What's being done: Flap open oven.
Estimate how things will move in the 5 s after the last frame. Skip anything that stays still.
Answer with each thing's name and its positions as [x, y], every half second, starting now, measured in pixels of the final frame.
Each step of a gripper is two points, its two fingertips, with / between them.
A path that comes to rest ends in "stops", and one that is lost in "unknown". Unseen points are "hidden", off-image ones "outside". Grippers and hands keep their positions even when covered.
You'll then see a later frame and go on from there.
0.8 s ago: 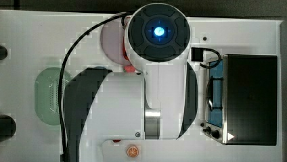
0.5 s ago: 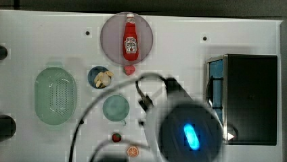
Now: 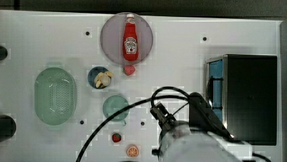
blue oven door with black handle: [216, 93] [216, 93] [216, 93] [216, 93] [216, 93] [216, 93] [216, 93] [216, 93] [215, 93] [204, 92] [196, 92]
gripper: [179, 136]/[161, 112] [169, 124]/[162, 115] [180, 118]/[172, 111] [212, 111]/[204, 107] [223, 103]/[215, 100] [227, 100]/[219, 98] [223, 98]/[215, 97] [223, 98]/[216, 98] [217, 96]/[210, 95] [203, 93]/[196, 93] [183, 94]/[177, 95]

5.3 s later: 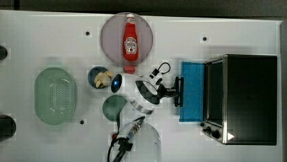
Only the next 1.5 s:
gripper: [178, 94]/[173, 95] [176, 95]/[171, 96] [169, 96]/[163, 94] [152, 84]/[146, 78]

